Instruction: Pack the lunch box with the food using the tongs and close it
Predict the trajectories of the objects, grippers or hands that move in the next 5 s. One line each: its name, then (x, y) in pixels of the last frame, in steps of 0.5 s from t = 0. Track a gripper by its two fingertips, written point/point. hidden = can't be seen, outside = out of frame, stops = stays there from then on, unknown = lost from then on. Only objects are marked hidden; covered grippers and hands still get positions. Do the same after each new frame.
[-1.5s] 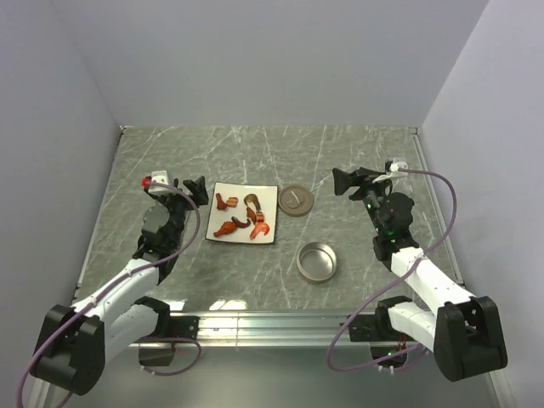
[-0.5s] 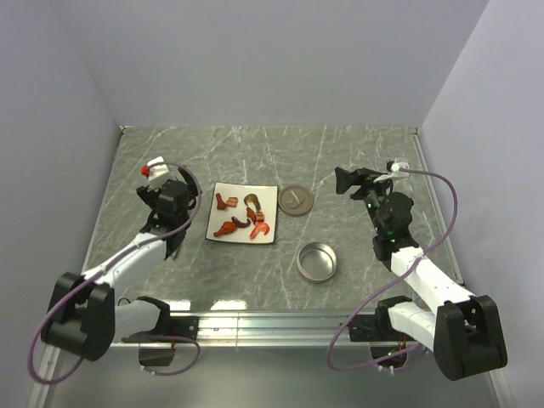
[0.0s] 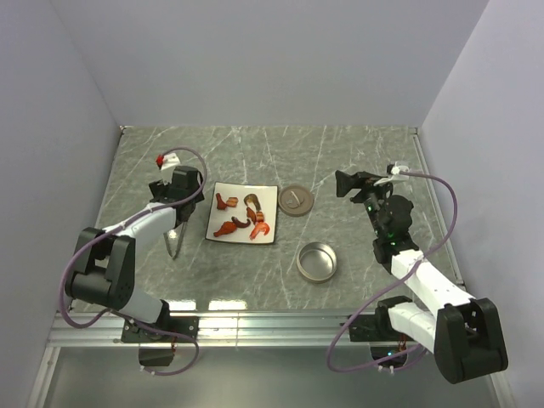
metal tongs: (173, 224) (179, 222) (184, 221) (190, 210) (195, 198) (198, 192) (198, 192) (199, 192) (202, 190) (202, 186) (201, 181)
robot's left gripper: (167, 202)/(191, 193) (180, 208)/(192, 204) (187, 200)/(188, 200) (188, 188)/(188, 188) (204, 170)/(204, 170) (192, 173)/(212, 172) (182, 186)/(208, 178) (187, 200)/(212, 192) (191, 200)/(211, 192) (195, 198)/(204, 195) (192, 190)/(205, 186)

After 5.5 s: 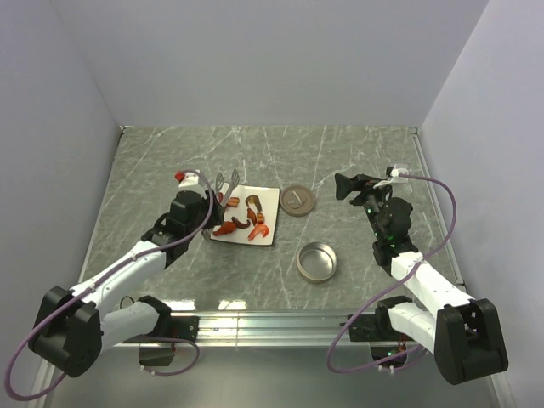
metal tongs: (219, 201) (213, 210) (215, 222) (217, 226) (216, 222) (221, 227) (222, 225) (223, 222) (222, 220) (220, 222) (218, 224)
robot's left gripper: (211, 211)/(224, 210) (205, 222)/(218, 219) (210, 233)/(221, 230) (214, 235)/(221, 234) (215, 230)/(221, 229) (214, 237)/(225, 236) (219, 230)/(231, 229) (204, 233)/(223, 230) (206, 231)/(225, 228) (208, 230)/(224, 228) (209, 230)/(220, 229)

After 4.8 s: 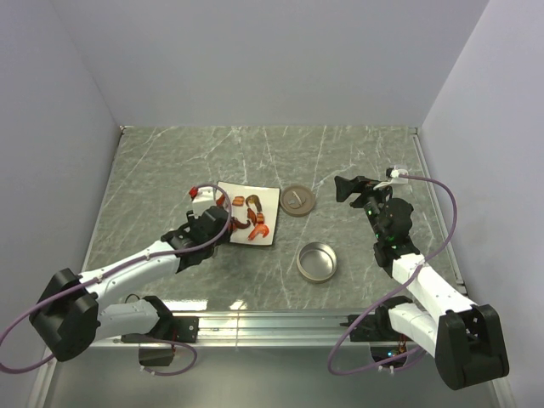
metal tongs: (218, 224) (218, 224) (218, 220) (245, 228) (274, 245) (284, 255) (282, 249) (261, 216) (241, 189) (233, 181) (231, 181)
small dark red drumstick: (220, 201) (219, 201) (221, 193) (257, 202) (295, 225) (308, 251) (320, 270) (321, 271) (322, 272) (321, 272) (315, 267)
robot's left gripper: (207, 230)/(223, 228) (211, 231)/(219, 230) (211, 224)/(218, 223) (240, 235)/(246, 236) (266, 253)/(272, 256) (275, 265)/(280, 269) (273, 265)/(284, 273) (258, 240)/(269, 245) (233, 199)/(244, 201) (226, 192)/(237, 193) (222, 192)/(234, 193)
robot's right gripper: (336, 176)/(360, 177) (336, 177)/(360, 178) (336, 178)/(359, 180) (336, 179)/(360, 180) (339, 178)/(362, 181) (340, 179)/(363, 182) (340, 180)/(363, 183) (324, 202)/(344, 205) (317, 233)/(336, 236) (323, 253)/(339, 255) (327, 252)/(330, 252)

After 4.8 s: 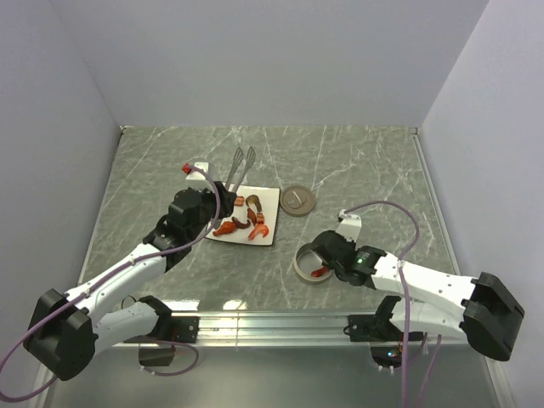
metal tongs: (233, 181) (228, 180) (225, 179) (224, 179) (223, 183) (226, 198) (229, 215) (231, 223) (235, 223) stops
round metal lunch box: (314, 263) (302, 248) (298, 231) (297, 218) stops
round brown lid: (298, 200) (298, 200) (298, 197) (298, 190) stops
small dark red drumstick: (320, 272) (305, 255) (298, 236) (297, 222) (297, 217) stops
robot's left gripper: (224, 193)/(235, 194) (219, 192)/(230, 193) (216, 192)/(227, 193) (216, 192)/(227, 192) (215, 192)/(226, 192) (219, 207)/(229, 207) (219, 236)/(231, 236) (218, 232)/(232, 232) (222, 231)/(237, 232) stops
robot's right gripper: (328, 254)/(333, 255) (322, 245)/(324, 245) (317, 229)/(319, 229) (315, 215)/(317, 215) (303, 206)/(319, 206) (310, 167)/(335, 170) (316, 164)/(339, 166) stops

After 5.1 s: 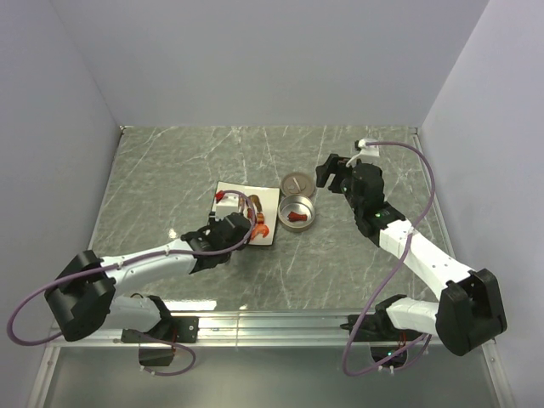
metal tongs: (235, 227) (235, 227) (235, 223) (248, 217) (275, 221) (276, 219) (255, 212) (243, 227) (242, 231) (241, 235) (247, 225)
striped pork belly slice: (240, 201) hidden hidden (257, 188) (289, 194) (292, 205) stops
brown chicken wing: (252, 216) (252, 216) (252, 216) (252, 216) hidden hidden hidden (252, 216) (251, 215) (251, 215) (259, 203)
robot's left gripper: (224, 232)/(237, 233) (226, 233)/(236, 233) (223, 226)/(231, 226) (245, 224)/(253, 225) (268, 225)/(278, 229) (268, 224)/(280, 229) (244, 221)/(258, 223) (230, 236)/(245, 237) (233, 242)/(244, 244) (235, 242)/(242, 242) (237, 233)/(244, 234)
robot's right gripper: (318, 167)/(340, 170) (319, 169)/(341, 172) (319, 170)/(341, 173) (320, 170)/(342, 173) (328, 171)/(350, 175) (329, 171)/(351, 175) (328, 171)/(350, 175) stops

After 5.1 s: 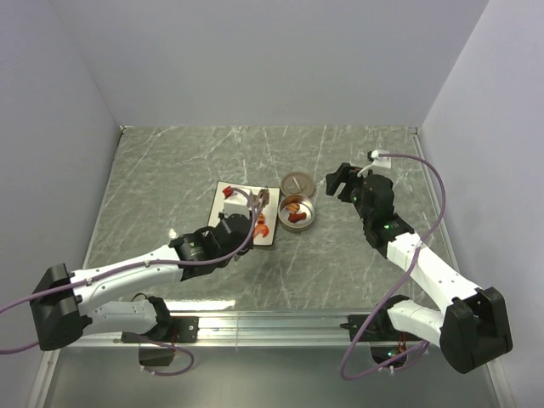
metal tongs: (250, 222) (273, 219) (278, 219) (257, 224) (243, 231) (245, 238) (247, 242) (249, 236) (262, 222) (279, 222) (264, 224)
brown chicken wing: (263, 199) (290, 196) (300, 207) stops
orange pork cube: (260, 218) hidden hidden hidden (260, 218) (259, 218) (258, 218) (260, 211) (274, 196) (292, 203) (292, 204)
robot's left gripper: (246, 227)/(253, 228) (268, 223)/(275, 226) (266, 221)/(280, 226) (246, 224)/(259, 226) (230, 240)/(243, 242) (236, 244)/(248, 246) (241, 248)/(248, 249) (242, 241)/(249, 242) (259, 228)/(266, 229) (272, 226)/(283, 231) (263, 227)/(275, 231)

